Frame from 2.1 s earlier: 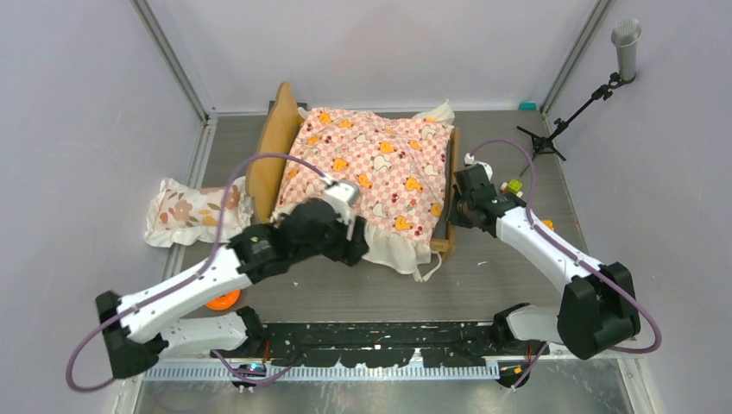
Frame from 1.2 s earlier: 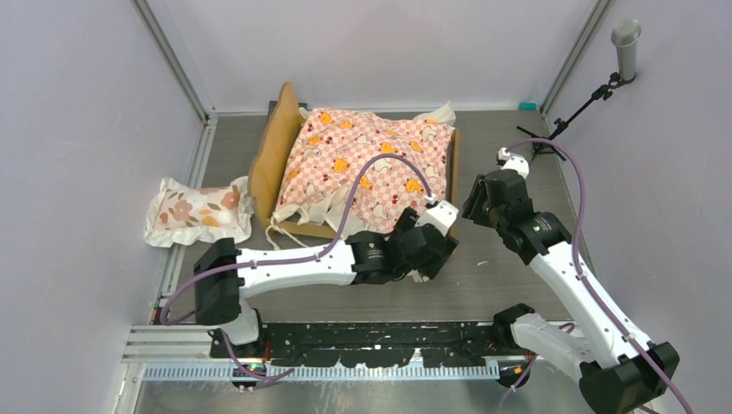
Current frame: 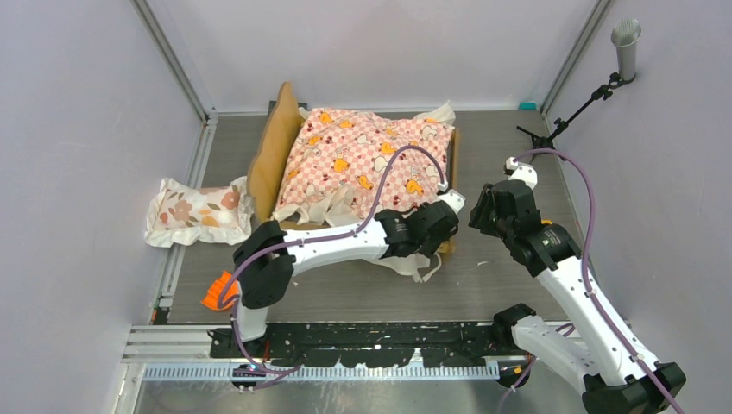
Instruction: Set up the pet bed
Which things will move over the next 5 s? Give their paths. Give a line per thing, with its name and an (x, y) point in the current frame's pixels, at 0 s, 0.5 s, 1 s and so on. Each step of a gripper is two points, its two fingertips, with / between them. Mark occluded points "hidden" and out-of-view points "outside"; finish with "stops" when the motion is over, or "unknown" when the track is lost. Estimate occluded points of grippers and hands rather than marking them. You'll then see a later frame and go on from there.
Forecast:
robot's left gripper: (421, 233)/(431, 241) (421, 230)/(423, 231) (418, 218)/(419, 219) (411, 204)/(412, 204) (407, 196)/(407, 197) stops
robot's right gripper: (473, 213)/(488, 217) (472, 208)/(486, 214) (468, 228)/(480, 233) (443, 216)/(452, 218) (415, 230)/(423, 228) (408, 230)/(417, 227) (403, 228)/(412, 226) (403, 229)/(407, 228) (416, 193)/(417, 193) (417, 185)/(418, 185) (416, 176)/(417, 176)

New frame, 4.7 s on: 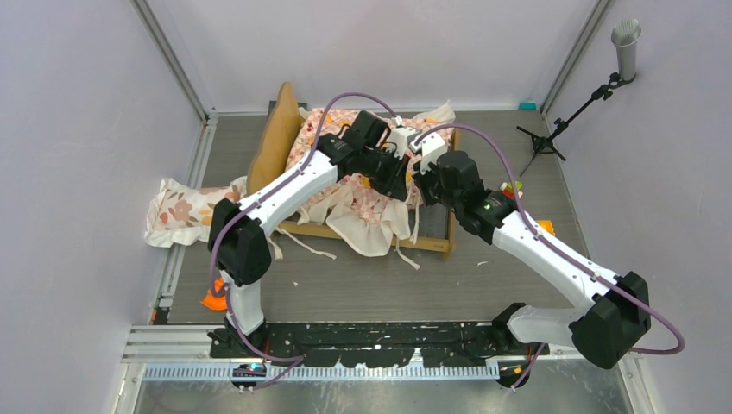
robot's right gripper: (417, 181)/(418, 180) (416, 177)/(417, 177) (410, 189)/(411, 188) (410, 203)/(411, 202) (415, 200)/(416, 200) (418, 210)/(419, 209) (426, 213)/(426, 213) (424, 214)/(425, 213) (424, 222)/(425, 221) (437, 211)/(438, 210) (435, 206)/(443, 204)

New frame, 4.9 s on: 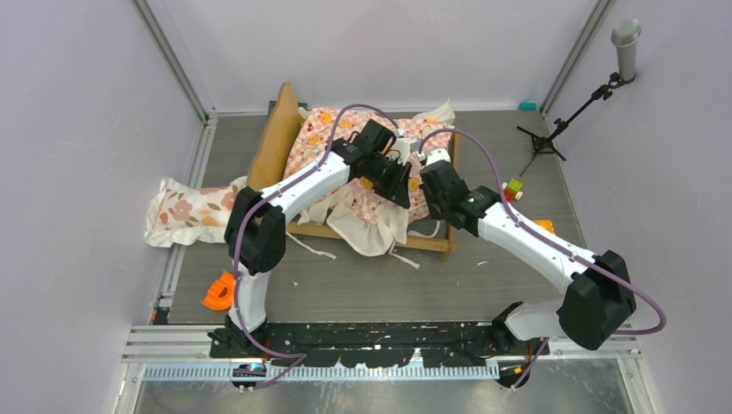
robot's right gripper: (436, 205)/(441, 204) (432, 215)/(445, 212) (432, 223)/(444, 220) (432, 225)/(433, 225) (428, 221)/(428, 221) (428, 228)/(429, 228) (428, 233)/(429, 233) (428, 212)/(429, 212) (422, 212)/(423, 212) (419, 213)/(419, 213) (421, 220)/(421, 220)

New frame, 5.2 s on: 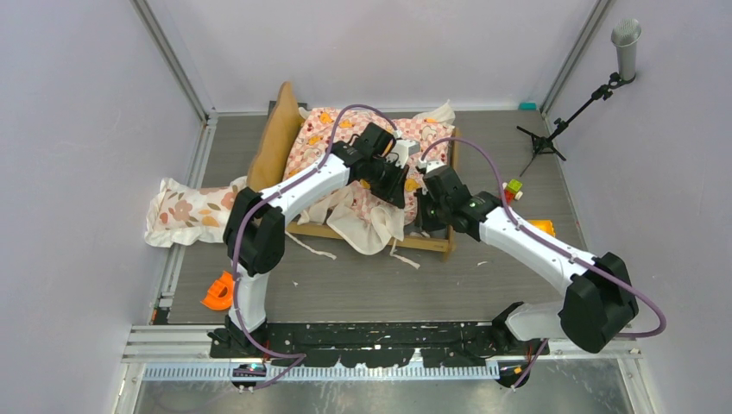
robot's left gripper: (403, 205)/(403, 205) (402, 207)/(403, 207) (402, 207)/(403, 208) (405, 210)/(406, 210) (415, 225)/(416, 225) (416, 232)/(417, 233) (423, 215)/(423, 216) (424, 210)/(425, 211) (422, 209)/(422, 209) (419, 205)/(420, 206) (415, 206)/(419, 209)
robot's right gripper: (418, 223)/(418, 223) (423, 233)/(423, 233) (416, 234)/(421, 232) (419, 224)/(432, 220) (441, 246)/(455, 246) (447, 247)/(454, 248) (449, 221)/(456, 222) (432, 229)/(444, 229) (421, 232)/(433, 234) (417, 226)/(420, 227) (435, 242)/(435, 242)

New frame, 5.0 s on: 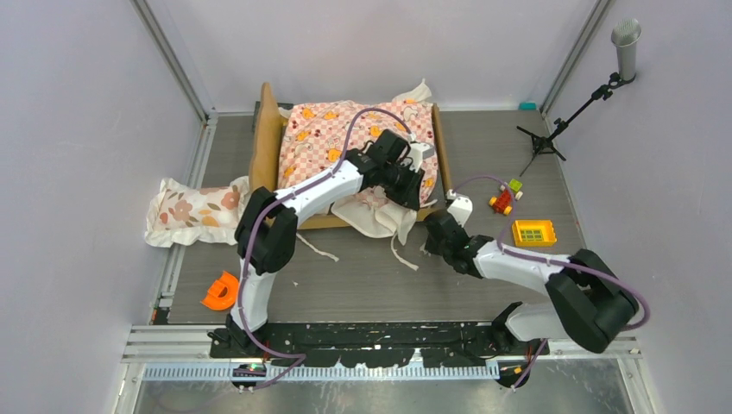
robot's left gripper: (416, 206)/(419, 208) (414, 204)/(423, 209) (394, 198)/(409, 205) (326, 192)/(345, 191) (324, 191)/(342, 192) (325, 196)/(343, 197) (328, 198)/(346, 199) (328, 203)/(345, 204) (350, 221)/(367, 228) (392, 244)/(405, 260) (411, 244)/(421, 261)
robot's right gripper: (432, 239)/(432, 239) (455, 266)/(455, 266) (450, 254)/(475, 264) (401, 243)/(422, 246) (394, 226)/(409, 230) (423, 223)/(423, 223) (464, 223)/(464, 223) (461, 226)/(478, 230) (463, 230)/(481, 236) (468, 232)/(482, 238) (457, 248)/(470, 254)

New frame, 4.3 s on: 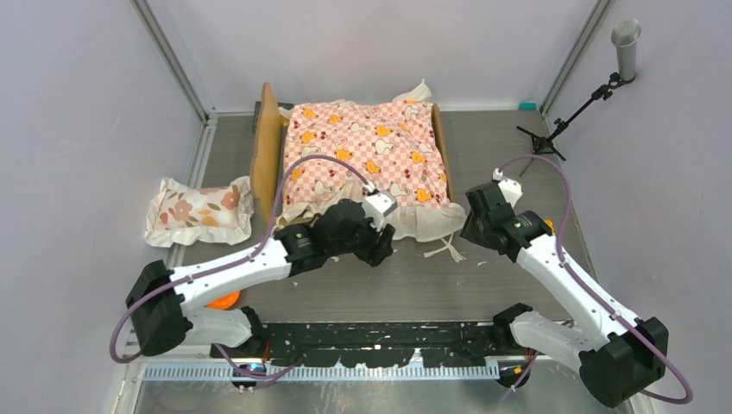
robot's left gripper: (377, 237)/(392, 250) (405, 246)/(416, 263) (414, 248)/(423, 264) (414, 243)/(425, 258) (412, 240)/(423, 254) (405, 248)/(416, 261) (406, 248)/(417, 261) (406, 248)/(417, 261) (407, 246)/(418, 260) (418, 235)/(433, 248) (425, 237)/(441, 245)
robot's right gripper: (467, 232)/(479, 236) (460, 244)/(473, 250) (457, 251)/(469, 258) (463, 233)/(476, 240) (463, 218)/(473, 223) (453, 250)/(466, 255) (452, 252)/(465, 258) (456, 254)/(460, 256) (453, 263)/(453, 263) stops

